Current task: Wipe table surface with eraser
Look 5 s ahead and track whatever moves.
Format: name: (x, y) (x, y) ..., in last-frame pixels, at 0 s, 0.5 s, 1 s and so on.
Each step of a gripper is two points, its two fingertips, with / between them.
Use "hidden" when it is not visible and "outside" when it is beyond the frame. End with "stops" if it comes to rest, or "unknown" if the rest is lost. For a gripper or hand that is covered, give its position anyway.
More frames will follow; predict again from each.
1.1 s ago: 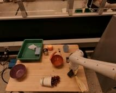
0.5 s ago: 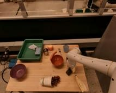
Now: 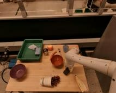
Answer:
black eraser: (67, 71) (62, 72) (64, 74) (68, 74) (68, 72) (66, 70) (64, 70) (65, 73) (68, 74) (70, 73) (68, 72)
robot's right gripper: (67, 70)/(66, 69) (62, 70)/(61, 69) (64, 72)/(63, 72) (69, 73)/(69, 72) (69, 69)/(69, 69) (66, 68)/(66, 67) (64, 69)/(63, 68) (64, 70)/(64, 70) (69, 73)/(68, 72) (71, 72)/(70, 71) (70, 69)/(69, 68)

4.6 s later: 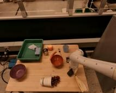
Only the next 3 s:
black eraser: (71, 73) (68, 72) (65, 72) (63, 72) (65, 74) (67, 74) (70, 74)
robot's right gripper: (71, 71)/(70, 70) (70, 69)/(69, 68) (68, 69)/(67, 68) (63, 70)/(62, 70) (65, 73)/(64, 73) (70, 74)/(69, 73) (70, 73)/(69, 72)

